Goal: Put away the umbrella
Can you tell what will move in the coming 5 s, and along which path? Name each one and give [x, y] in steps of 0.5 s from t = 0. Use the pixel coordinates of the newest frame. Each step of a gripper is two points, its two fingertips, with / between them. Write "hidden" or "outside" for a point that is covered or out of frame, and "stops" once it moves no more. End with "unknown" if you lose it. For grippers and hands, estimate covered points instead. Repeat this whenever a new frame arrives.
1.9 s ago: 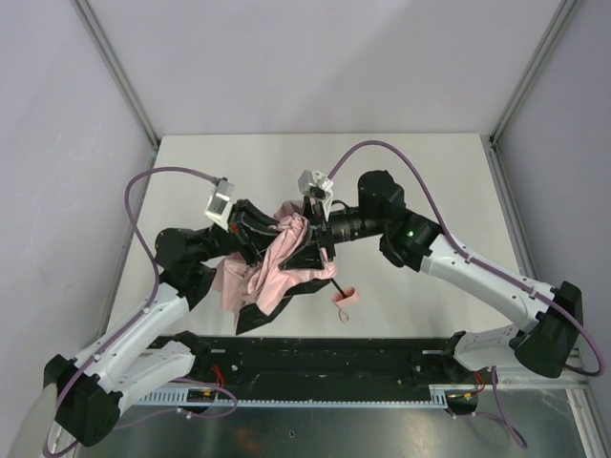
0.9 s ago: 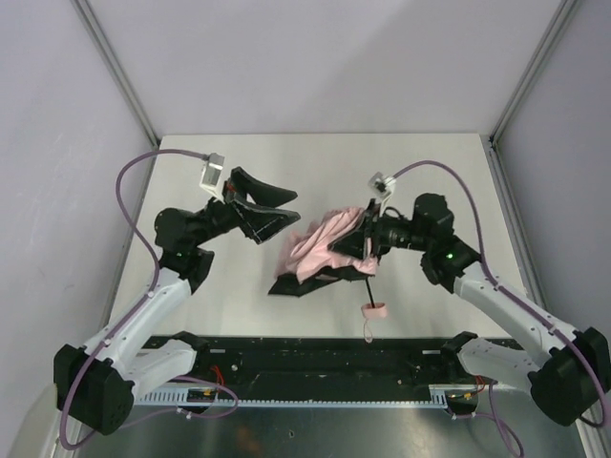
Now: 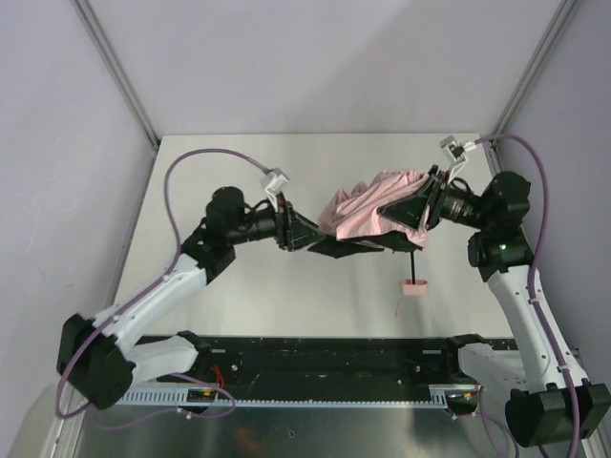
pink and black folding umbrella: [377, 216] [398, 186] [404, 170] [352, 227] [332, 251] [326, 255] [326, 255] [326, 255] [326, 255] [327, 257] [327, 261]
robot's left gripper: [317, 226]/[324, 234] [281, 215]/[301, 225] [258, 243]/[283, 239] [251, 265]/[271, 250] [262, 284]/[272, 260] [272, 274]/[279, 250] [270, 268]/[274, 245] [285, 264]/[291, 242] [285, 268]/[293, 248] [294, 258]/[296, 255] [291, 263]/[294, 258]
robot's right gripper: [379, 208]/[382, 201] [413, 139]/[429, 134] [360, 187]/[368, 176] [314, 259]/[319, 247] [293, 275]/[299, 264] [289, 277]/[294, 266] [291, 276]/[295, 266] [292, 277]/[296, 267] [293, 277]/[297, 268] [296, 277]/[300, 268] [297, 279]/[315, 260]

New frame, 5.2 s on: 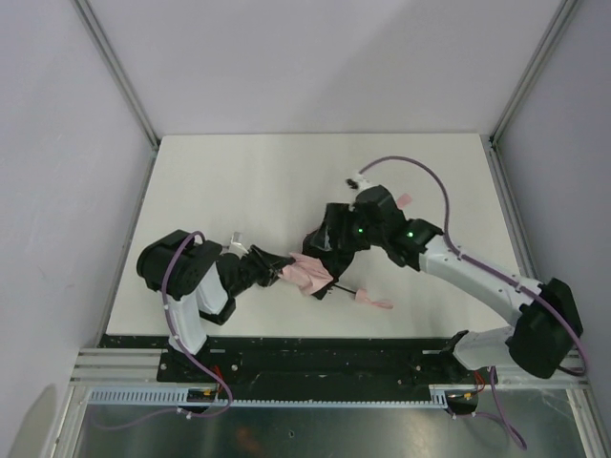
robot's right gripper: [312, 242]/[337, 242] [314, 234]/[335, 247] [318, 229]/[318, 229] [329, 227]/[329, 227] [314, 238]/[340, 246] [290, 220]/[313, 231] [301, 233]/[314, 235] [313, 232]/[314, 232] [337, 241]/[337, 241] [335, 245]/[342, 247] [315, 208]/[345, 217]

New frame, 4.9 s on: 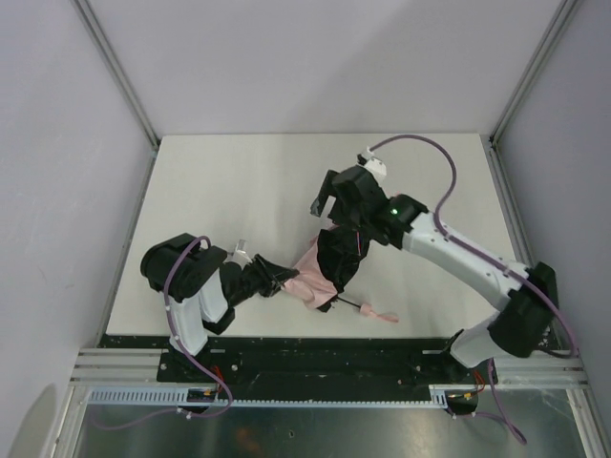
robot's left gripper: [294, 275]/[297, 270] [294, 275]/[297, 270] [294, 277]/[296, 271] [294, 273]/[296, 266] [285, 263]/[289, 257] [262, 245]/[274, 229] [279, 273]/[288, 249] [282, 270]/[292, 249] [290, 255]/[292, 251] [288, 261]/[291, 257] [287, 263]/[290, 258]
robot's right gripper: [315, 207]/[345, 218] [296, 280]/[316, 256] [294, 300]/[302, 273] [301, 289]/[309, 273] [294, 278]/[297, 272] [290, 277]/[292, 274] [292, 275]/[294, 273] [292, 275]/[294, 273] [294, 273]/[296, 271] [288, 285]/[302, 273] [301, 291]/[314, 270]

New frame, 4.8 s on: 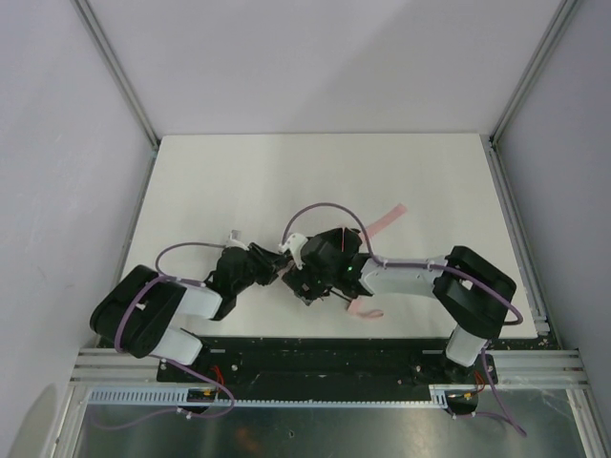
pink and black folding umbrella: [327, 261] [324, 260] [312, 257] [308, 256] [307, 257] [307, 257] [308, 260] [308, 263] [306, 263] [303, 262] [299, 261]
robot's left gripper: [287, 262]/[290, 258] [284, 259]/[287, 254] [269, 258]/[280, 240] [262, 260]/[272, 239] [272, 273]/[279, 248] [275, 266]/[284, 242] [277, 259]/[279, 255] [278, 264]/[282, 258] [277, 268]/[282, 262] [277, 264]/[282, 258] [265, 259]/[283, 239]
robot's right gripper: [297, 294]/[313, 272] [301, 276]/[305, 271] [287, 276]/[293, 270] [285, 274]/[289, 270] [286, 276]/[289, 273] [285, 277]/[288, 273] [282, 277]/[286, 272] [282, 284]/[298, 267] [281, 290]/[296, 267] [287, 275]/[291, 270] [277, 274]/[283, 269]

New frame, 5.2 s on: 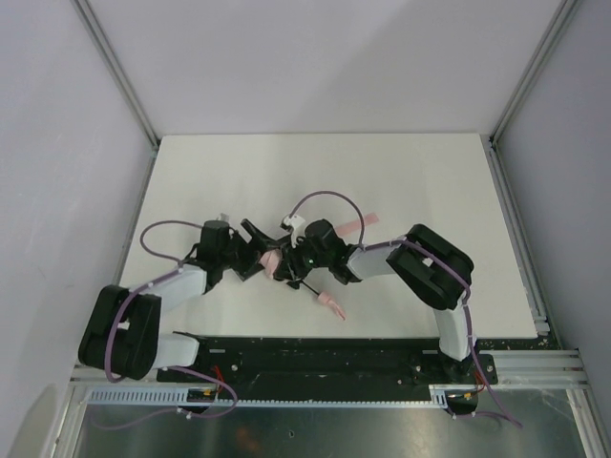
robot's left gripper: [264, 265]/[280, 245] [267, 273]/[280, 253] [278, 267]/[288, 255] [283, 263]/[292, 252] [287, 263]/[289, 261] [284, 263]/[286, 260] [269, 265]/[285, 248] [272, 271]/[288, 253] [280, 272]/[291, 252] [289, 263]/[294, 254] [290, 260]/[294, 253]
robot's right gripper: [277, 276]/[282, 272] [280, 280]/[284, 277] [286, 276]/[289, 274] [290, 272]/[295, 270] [292, 282]/[310, 265] [290, 278]/[299, 268] [287, 275]/[293, 270] [287, 277]/[291, 274] [287, 276]/[290, 276] [291, 273]/[294, 273] [286, 274]/[297, 271]

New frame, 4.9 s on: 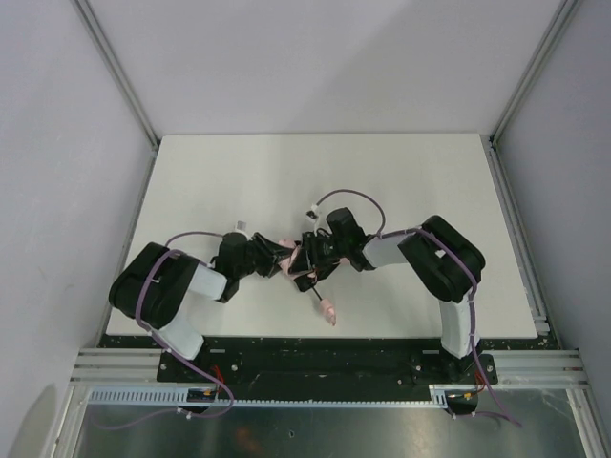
pink and black folding umbrella: [308, 264] [306, 262] [306, 259] [306, 259] [306, 266] [303, 264] [301, 247] [299, 232] [297, 231] [296, 231] [295, 241]
robot's left gripper: [290, 261]/[294, 253] [290, 260]/[294, 252] [286, 256]/[291, 248] [289, 265]/[301, 246] [293, 263]/[299, 253] [291, 268]/[298, 260] [295, 228]/[298, 227] [293, 214]/[289, 212] [291, 215]/[286, 212] [291, 215]/[287, 211] [288, 226]/[282, 222]
robot's right gripper: [290, 272]/[296, 271] [281, 279]/[301, 268] [296, 266]/[302, 263] [292, 267]/[297, 265] [291, 274]/[294, 274] [297, 277]/[311, 274] [350, 255]/[371, 268] [339, 226]/[345, 244] [326, 219]/[322, 241] [329, 229]/[324, 255] [339, 210]/[333, 226]

